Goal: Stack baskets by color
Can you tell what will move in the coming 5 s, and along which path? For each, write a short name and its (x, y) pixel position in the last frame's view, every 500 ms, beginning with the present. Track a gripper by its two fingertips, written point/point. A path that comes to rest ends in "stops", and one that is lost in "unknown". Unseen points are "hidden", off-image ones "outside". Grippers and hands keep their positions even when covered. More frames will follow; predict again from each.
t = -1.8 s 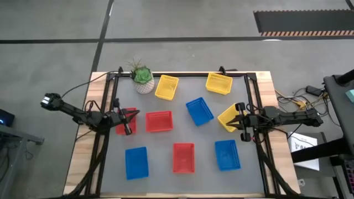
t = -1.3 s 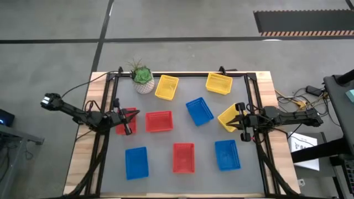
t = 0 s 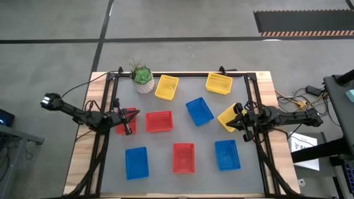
robot's left gripper: (141, 112)/(141, 112) (140, 114)/(140, 114) (137, 124)/(137, 124) (142, 130)/(142, 130) (149, 132)/(149, 132) (149, 122)/(149, 122) (146, 117)/(146, 117) (131, 106)/(131, 106) stops
robot's right gripper: (225, 125)/(225, 125) (225, 124)/(225, 124) (226, 119)/(226, 119) (219, 118)/(219, 118) (210, 121)/(210, 121) (197, 132)/(197, 132) (204, 134)/(204, 134) (205, 129)/(204, 125) (205, 129)/(204, 122) (203, 129)/(201, 122) (203, 126)/(201, 120)

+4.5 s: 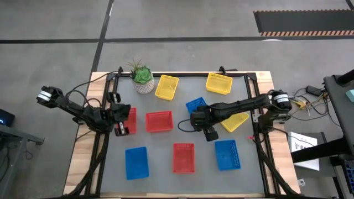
blue plastic basket: (200, 111) (200, 111) (200, 111) (200, 111) (198, 111) (196, 125) (209, 135) (221, 144) (229, 151) stops
robot's right gripper: (203, 129)/(201, 122) (203, 126)/(201, 120) (203, 125)/(201, 120) (202, 122)/(202, 122) (198, 123)/(198, 123) (198, 140)/(198, 140) (218, 155)/(218, 155) (230, 168)/(230, 168) (229, 168)/(229, 168) stops

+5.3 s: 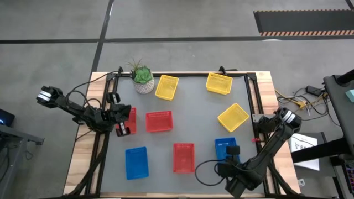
robot's left gripper: (130, 106)/(130, 106) (131, 107)/(131, 107) (139, 111)/(139, 111) (155, 111)/(155, 111) (169, 109)/(169, 109) (183, 105)/(183, 105) (187, 102)/(187, 102) (184, 102)/(184, 102) (187, 106)/(187, 106) (193, 106)/(193, 106) (181, 100)/(181, 100)
robot's right gripper: (224, 166)/(224, 162) (212, 151)/(212, 151) (206, 139)/(206, 139) (212, 126)/(212, 126) (216, 115)/(216, 115) (225, 112)/(225, 112) (229, 109)/(229, 109) (227, 109)/(227, 109) (230, 100)/(230, 100) stops

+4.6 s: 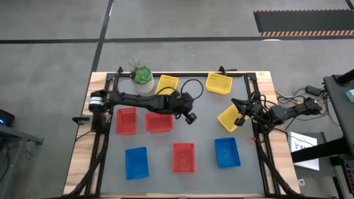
yellow plastic basket: (166, 87) (166, 87) (166, 87) (166, 87) (166, 87) (166, 87) (176, 85) (201, 87) (213, 83) (217, 81) (218, 78)
robot's left gripper: (191, 106)/(191, 106) (180, 97)/(180, 97) (175, 86)/(175, 86) (174, 85)/(177, 88) (173, 86)/(177, 88) (172, 88)/(175, 91) (178, 91)/(178, 91) (199, 99)/(199, 99) (209, 92)/(209, 92) (219, 84)/(219, 84) (219, 83)/(219, 83)
robot's right gripper: (229, 101)/(229, 101) (229, 101)/(229, 101) (229, 101)/(229, 101) (229, 101)/(229, 101) (229, 101)/(229, 101) (229, 101)/(229, 101) (229, 101)/(229, 101) (229, 105)/(229, 105) (230, 106)/(230, 106) stops

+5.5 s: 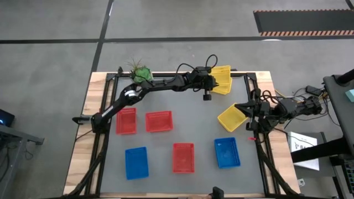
robot's left gripper: (218, 84)/(218, 84) (218, 84)/(218, 84) (218, 83)/(218, 83) (217, 81)/(218, 84) (214, 90)/(214, 93) (196, 107)/(196, 111) (174, 110)/(174, 114) (167, 111)/(168, 114) (167, 112)/(168, 115) (165, 114)/(166, 118) (165, 115)/(166, 119)
robot's right gripper: (231, 108)/(231, 108) (231, 108)/(231, 108) (231, 108)/(231, 108) (231, 108)/(231, 108) (231, 108)/(231, 108) (225, 109)/(225, 109) (218, 102)/(218, 102) (205, 81)/(205, 81) (204, 68)/(204, 68) (204, 68)/(204, 68) (205, 74)/(205, 74)

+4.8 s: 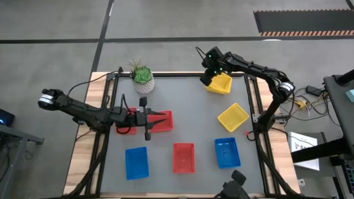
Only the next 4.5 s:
robot's left gripper: (166, 114)/(166, 118) (165, 115)/(166, 119) (166, 116)/(166, 120) (166, 117)/(166, 121) (169, 120)/(169, 123) (171, 127)/(171, 130) (165, 132)/(166, 135) (165, 127)/(165, 133) (164, 126)/(164, 132) (164, 129)/(164, 129)
robot's right gripper: (206, 72)/(206, 72) (204, 71)/(204, 71) (199, 98)/(199, 98) (198, 128)/(198, 128) (200, 119)/(200, 119) (209, 117)/(209, 117) stops

